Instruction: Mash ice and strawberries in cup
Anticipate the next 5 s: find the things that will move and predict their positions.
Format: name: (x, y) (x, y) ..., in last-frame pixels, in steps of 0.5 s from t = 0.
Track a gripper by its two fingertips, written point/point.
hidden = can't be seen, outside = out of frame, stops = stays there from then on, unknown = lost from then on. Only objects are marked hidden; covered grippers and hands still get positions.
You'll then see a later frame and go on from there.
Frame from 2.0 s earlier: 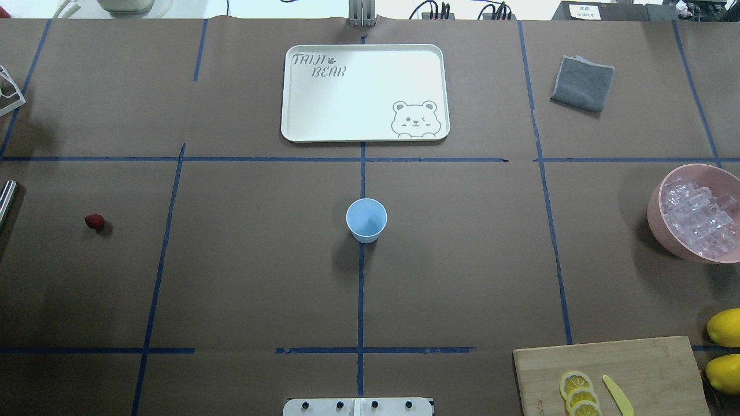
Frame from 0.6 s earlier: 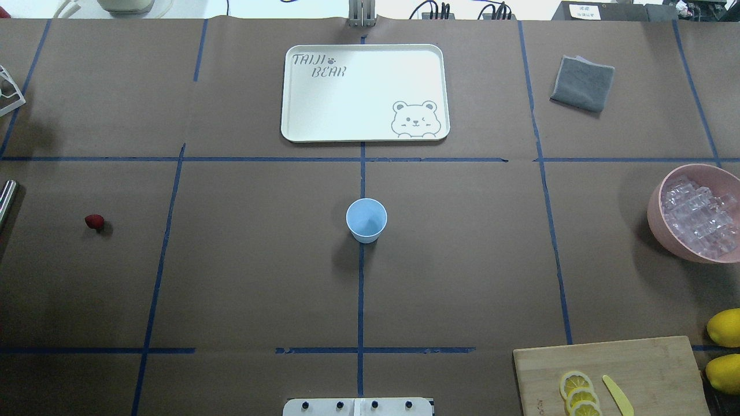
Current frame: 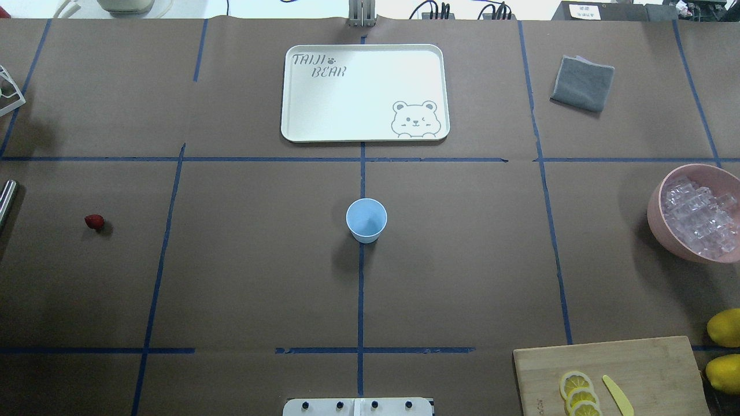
clear ice cube: (715, 228) (715, 228) (715, 228) (715, 228) (715, 228) (715, 228) (715, 228) (715, 228) (715, 227) (718, 225) (729, 219)
robot's right gripper: outside (735, 213)/outside (720, 220)/outside (710, 219)/(731, 206) (715, 223)/(734, 211) (716, 225)/(734, 214) (714, 229)/(731, 218) (715, 229)/(732, 219) (714, 227)/(729, 218) (714, 224)/(722, 220) (729, 220)/(738, 216)

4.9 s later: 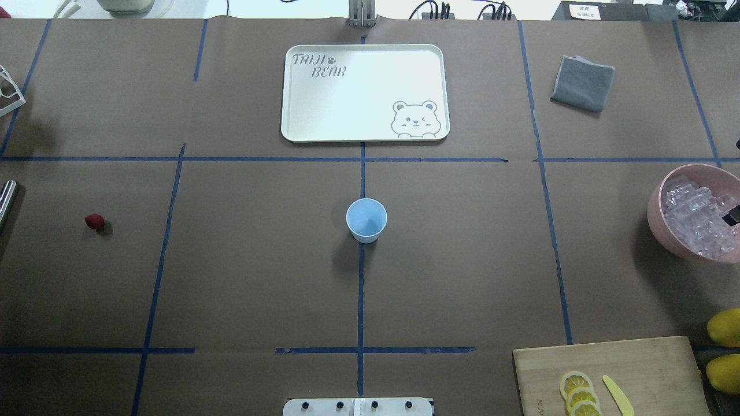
clear ice cube: (727, 222) (728, 193) (653, 143) (515, 167) (408, 190) (373, 209) (368, 211) (366, 218) (366, 226) stops
robot's right gripper: (726, 221)/(734, 217) (735, 198)/outside (648, 146)/(659, 144) (496, 161)/(508, 161) (386, 194)/(398, 195) (366, 211)/(377, 211) (360, 214)/(371, 214) (359, 214)/(371, 214) (351, 213)/(378, 214) (342, 211)/(387, 212) (363, 190)/(413, 194)

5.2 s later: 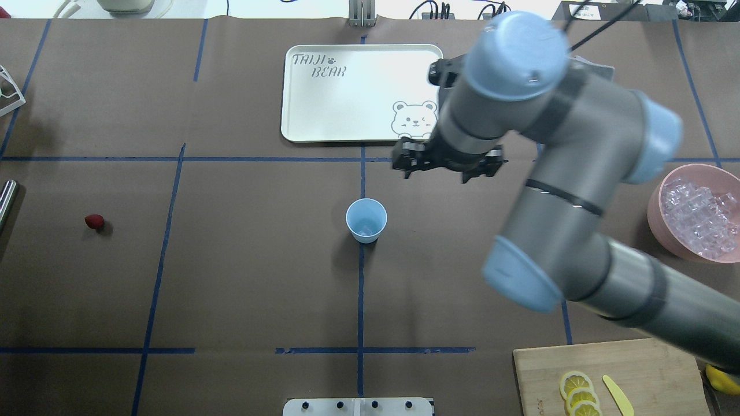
robot's right gripper: (408, 176)/(460, 179) (541, 184)/(594, 182) (676, 201)/(723, 193) (719, 222)/outside (706, 224)/outside (694, 236)/(735, 226) (689, 235)/(721, 226) (691, 236)/(718, 228) (691, 238)/(718, 230) stops

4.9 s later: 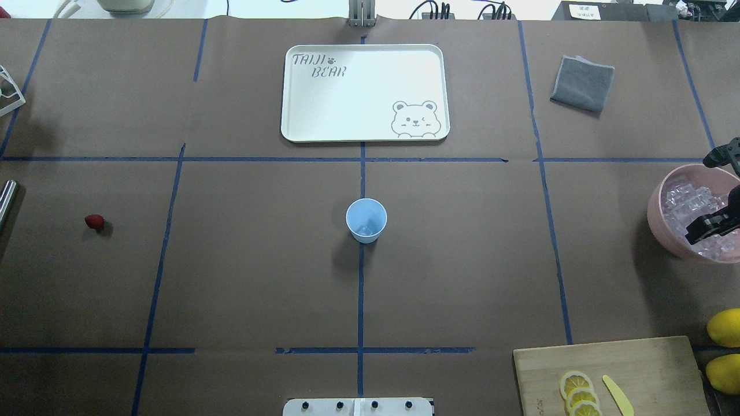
clear ice cube: (696, 238) (696, 237) (699, 230) (692, 202) (624, 169) (478, 182) (397, 214) (373, 227) stops
robot's right gripper: (688, 241)/(715, 233) (688, 241)/(713, 233) (694, 234)/(703, 231) (702, 210)/(713, 207) (624, 162)/(635, 160) (462, 183)/(474, 183) (378, 220)/(390, 220) (363, 226)/(374, 226) (361, 224)/(372, 224) (354, 222)/(380, 222) (344, 216)/(390, 217)

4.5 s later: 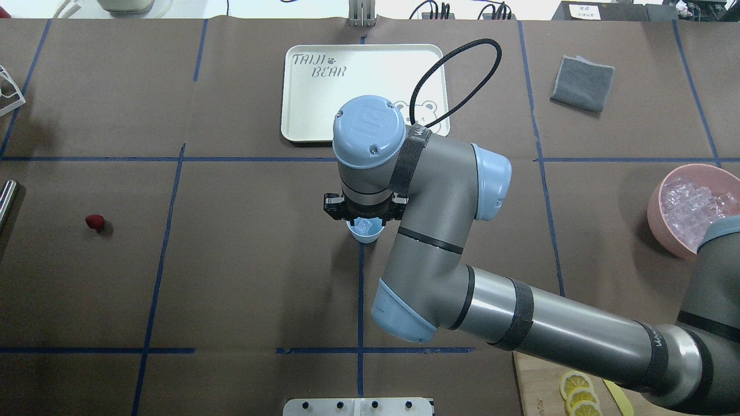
robot's right gripper: (353, 222)/(381, 222) (343, 216)/(391, 216) (358, 195)/(407, 197) (488, 184)/(540, 182) (626, 193)/(674, 188) (680, 204)/(724, 195) (688, 213)/(731, 203) (680, 207)/(723, 198) (682, 209)/(720, 201) (685, 210)/(716, 204) (682, 212)/(712, 206)

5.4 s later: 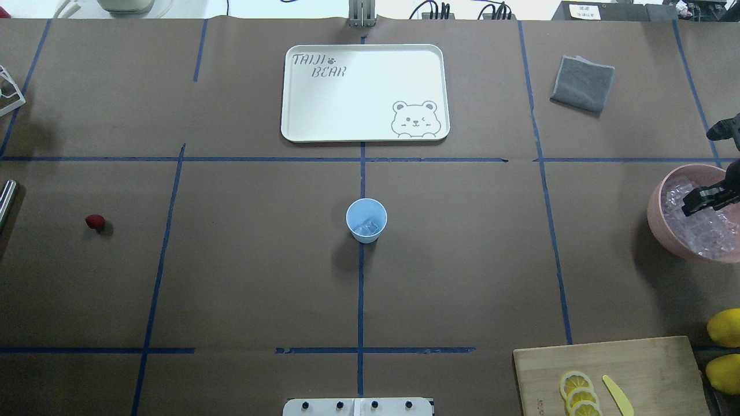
clear ice cube: (695, 213) (695, 211) (694, 203) (614, 183) (533, 164) (421, 191) (378, 214) (368, 225) stops
robot's right gripper: (682, 213)/(711, 207) (692, 214)/(702, 212) (692, 205)/(702, 203) (673, 173)/(684, 171) (542, 157)/(554, 156) (410, 194)/(422, 194) (365, 216)/(377, 216) (362, 227)/(373, 227) (360, 227)/(373, 226) (344, 224)/(388, 224) (347, 198)/(397, 199)

